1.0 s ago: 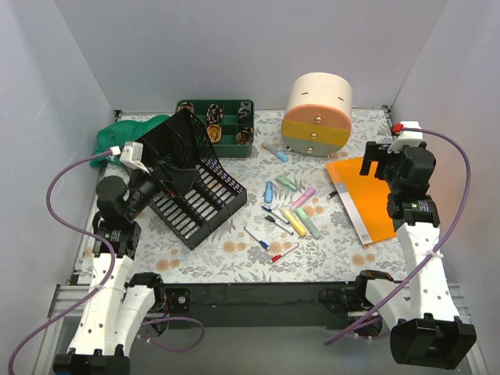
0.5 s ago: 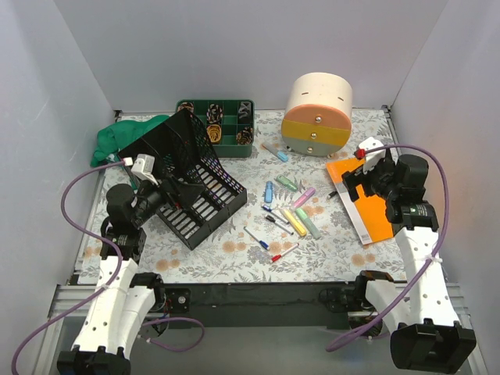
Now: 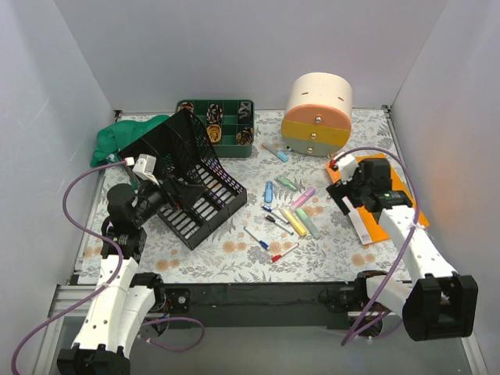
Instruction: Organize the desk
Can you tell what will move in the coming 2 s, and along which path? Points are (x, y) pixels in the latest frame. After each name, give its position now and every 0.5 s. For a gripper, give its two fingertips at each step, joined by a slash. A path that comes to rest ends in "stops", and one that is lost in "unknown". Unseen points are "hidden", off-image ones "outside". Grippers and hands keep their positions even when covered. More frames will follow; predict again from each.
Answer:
orange folder: (376, 197) (376, 197) (373, 191) (365, 177) (352, 174)
robot's left gripper: (184, 182)/(204, 186) (184, 182)/(204, 186) (184, 182)/(204, 186) (192, 182)/(209, 188) (220, 173)/(233, 185)
robot's right gripper: (340, 202)/(361, 185) (343, 215)/(358, 202) (351, 204)/(351, 204) (364, 186)/(364, 186) (364, 180)/(364, 180)

